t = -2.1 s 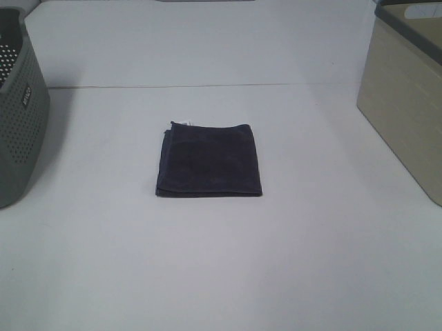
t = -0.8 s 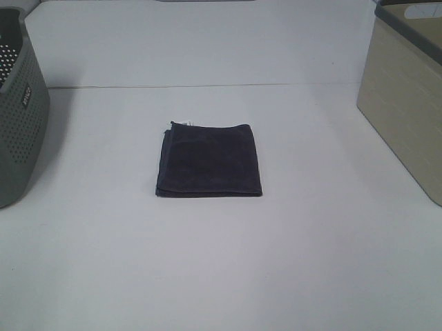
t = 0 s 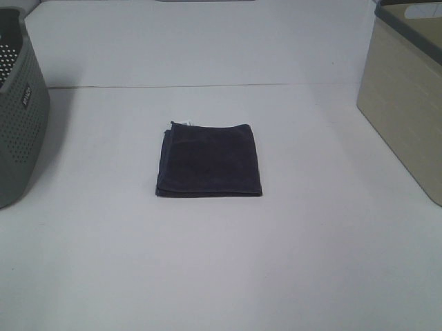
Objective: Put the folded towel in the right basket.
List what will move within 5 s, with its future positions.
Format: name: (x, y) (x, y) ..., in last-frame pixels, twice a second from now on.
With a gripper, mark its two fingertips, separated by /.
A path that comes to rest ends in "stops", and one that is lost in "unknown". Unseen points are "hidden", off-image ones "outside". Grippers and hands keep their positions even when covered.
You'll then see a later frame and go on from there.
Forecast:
dark folded towel: (209, 161) (209, 161) (209, 161) (209, 161) (209, 161) (209, 161) (209, 161) (207, 161) (196, 162) (184, 162) (193, 134)
black robot gripper: outside outside outside outside outside outside (263, 102)/(319, 121) (236, 131)/(280, 148) (223, 143)/(253, 152) (209, 154)/(226, 156) (201, 161)/(209, 158)

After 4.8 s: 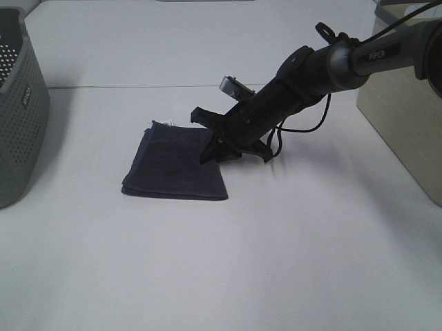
dark folded towel: (178, 163) (217, 91) (251, 29) hidden (435, 32) hidden hidden hidden hidden hidden hidden

